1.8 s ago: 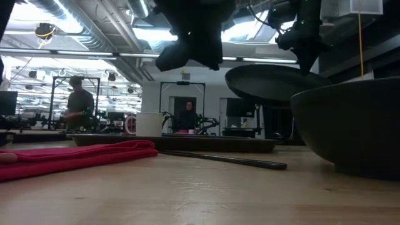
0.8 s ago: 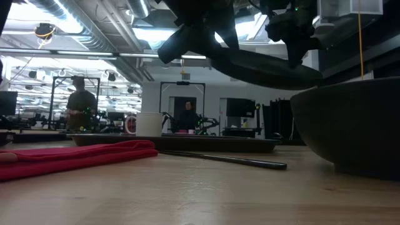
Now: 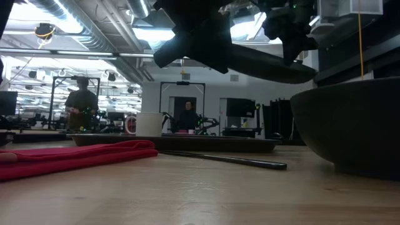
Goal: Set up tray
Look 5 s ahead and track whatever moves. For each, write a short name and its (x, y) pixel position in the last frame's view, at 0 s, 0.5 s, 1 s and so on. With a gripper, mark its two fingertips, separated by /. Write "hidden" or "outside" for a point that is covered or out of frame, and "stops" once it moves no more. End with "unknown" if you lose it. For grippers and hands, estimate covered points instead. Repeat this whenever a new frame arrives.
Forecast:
black plate: (261, 63) (258, 64) (255, 64) (249, 64) (227, 76) (179, 66) (151, 84) (147, 103) (146, 115) (146, 124) (144, 126)
robot's left gripper: (231, 61)/(226, 70) (230, 66)/(228, 68) (230, 68)/(230, 68) (225, 71)/(225, 71) (209, 77)/(209, 77) (167, 64)/(167, 64) (143, 80)/(143, 80) (145, 98)/(145, 98) (142, 112)/(142, 112) (141, 123)/(141, 123) (138, 129)/(138, 129)
robot's right gripper: (287, 66)/(287, 66) (283, 66)/(284, 66) (279, 64)/(280, 65) (272, 62)/(274, 65) (265, 44)/(268, 46) (261, 46)/(261, 46) (252, 66)/(252, 67) (256, 71)/(256, 72) stops

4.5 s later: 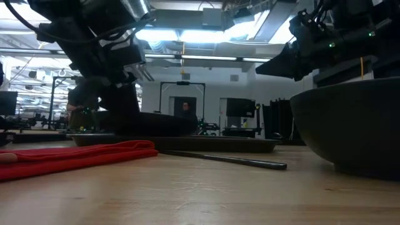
black plate: (146, 124) (144, 126) (143, 128) (142, 130) stops
robot's left gripper: (141, 123)/(141, 123) (138, 129)/(138, 129) (138, 129)/(138, 129) (139, 128)/(138, 129) (137, 127)/(134, 131) (145, 103)/(142, 106) (146, 77)/(143, 78) (136, 71)/(136, 71) (141, 63)/(141, 63) (153, 42)/(153, 42) (153, 43)/(153, 43)
robot's right gripper: (255, 71)/(255, 72) (255, 71)/(255, 72) (255, 71)/(255, 72) (255, 71)/(255, 71) (255, 71)/(255, 71) (255, 71)/(255, 72) (257, 58)/(257, 59) (259, 62)/(259, 62) (292, 58)/(292, 58) (339, 73)/(339, 73) (368, 58)/(368, 58)

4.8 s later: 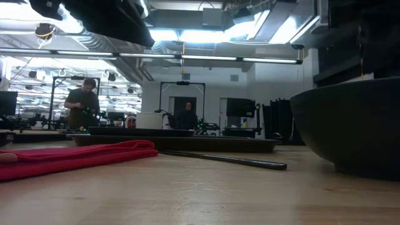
black bowl: (373, 128) (373, 128) (373, 128) (373, 128) (373, 128) (373, 128) (372, 128) (371, 128) (359, 83) (309, 55) (287, 69)
robot's left gripper: (153, 43)/(153, 43) (153, 43)/(153, 43) (153, 43)/(153, 43) (153, 43)/(153, 43) (153, 43)/(153, 43) (153, 43)/(153, 43) (153, 43)/(153, 43) (153, 43)/(153, 43) (160, 44)/(160, 44) (166, 36)/(165, 37) (187, 23)/(185, 25)
robot's right gripper: (365, 75)/(365, 75) (378, 66)/(378, 67) (389, 83)/(389, 84) (389, 98)/(391, 104) (389, 117)/(390, 120) (384, 117)/(386, 121) (385, 118)/(387, 120) (378, 120)/(378, 120) (362, 91)/(363, 91) (312, 63)/(313, 63) (293, 73)/(294, 73)

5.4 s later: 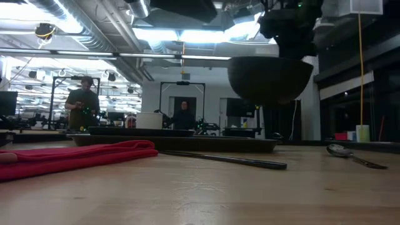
black bowl: (269, 80) (240, 69) (233, 70) (234, 70) (232, 72) (222, 73) (200, 73) (169, 81) (143, 95) (145, 106) (146, 114)
robot's left gripper: (216, 15)/(211, 19) (231, 25)/(227, 30) (218, 43)/(213, 48) (213, 52)/(209, 56) (210, 56)/(207, 58) (204, 60)/(204, 60) (187, 69)/(187, 69) (146, 59)/(146, 59) (137, 84)/(137, 84) (146, 90)/(146, 90) (144, 103)/(144, 103)
robot's right gripper: (280, 78)/(280, 78) (249, 68)/(249, 69) (241, 67)/(242, 68) (241, 67)/(241, 67) (240, 67)/(240, 67) (235, 63)/(236, 65) (236, 40)/(237, 43) (241, 59)/(241, 59) (236, 73)/(236, 73) (232, 74)/(232, 74) (228, 77)/(228, 78)

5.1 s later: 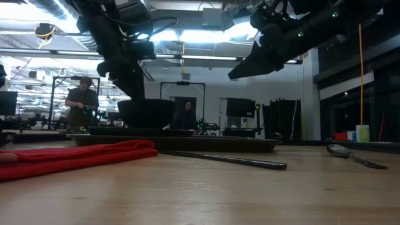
black bowl: (146, 115) (145, 123) stops
robot's left gripper: (143, 105)/(143, 105) (142, 116)/(142, 116) (142, 116)/(141, 116) (148, 102)/(147, 102) (140, 89)/(137, 90) (111, 81)/(106, 77) (27, 67)/(26, 55) outside outside outside outside
robot's right gripper: (228, 77)/(228, 78) (228, 78)/(228, 78) (228, 78)/(228, 78) (228, 78)/(228, 78) (228, 77)/(228, 78) (228, 76)/(228, 77) (227, 76)/(227, 76) (227, 76)/(227, 76) (229, 70)/(229, 70) (233, 54)/(233, 54) (238, 33)/(238, 34)

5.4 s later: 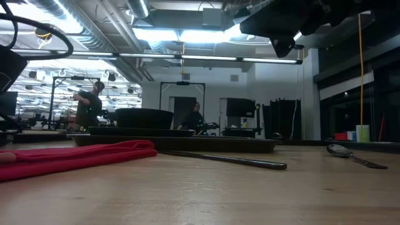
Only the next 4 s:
red cloth napkin: (66, 159) (63, 160) (60, 161) (57, 162) (57, 152) (59, 122) (74, 96) (86, 87) (97, 76)
metal knife: (216, 159) (216, 159) (216, 159) (218, 159) (224, 160) stops
robot's left gripper: outside outside outside outside outside outside (27, 44)/(27, 43) (60, 27)/(60, 26) outside
robot's right gripper: (240, 30)/(240, 31) (240, 30)/(239, 30) (239, 29)/(239, 30) (239, 27)/(238, 27) (239, 27)/(238, 27) (246, 14)/(245, 15) outside outside outside

